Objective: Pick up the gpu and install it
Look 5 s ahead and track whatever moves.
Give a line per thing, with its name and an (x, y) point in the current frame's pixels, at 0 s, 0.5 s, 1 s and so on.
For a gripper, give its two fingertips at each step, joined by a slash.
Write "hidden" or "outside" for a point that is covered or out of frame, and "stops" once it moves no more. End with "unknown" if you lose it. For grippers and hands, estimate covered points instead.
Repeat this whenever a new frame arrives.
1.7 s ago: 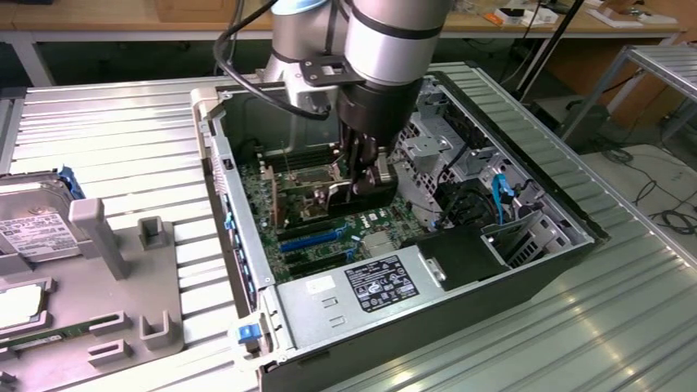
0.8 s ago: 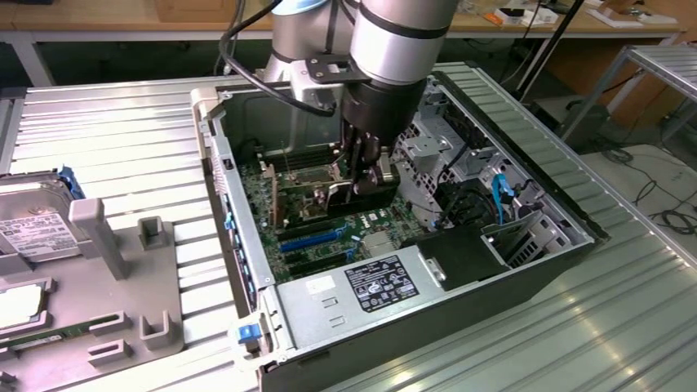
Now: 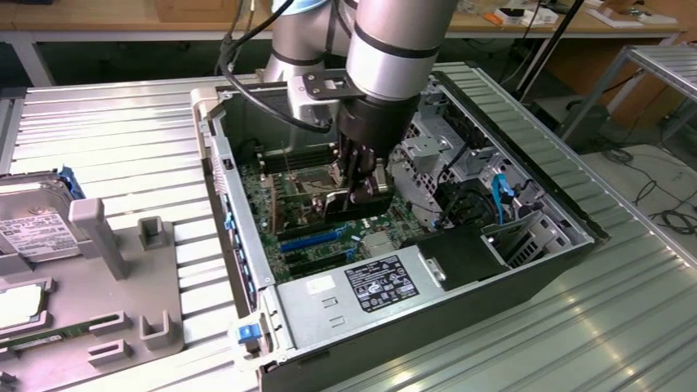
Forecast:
graphics card: (333, 207) (327, 212) (323, 216) (320, 219) (319, 220) (318, 220) stops
gripper: (348, 194)/(352, 204) (343, 200)/(347, 210) (338, 204)/(341, 215) (336, 207)/(339, 217) (335, 208)/(338, 218) (334, 208)/(337, 218) (333, 208)/(337, 218) stops

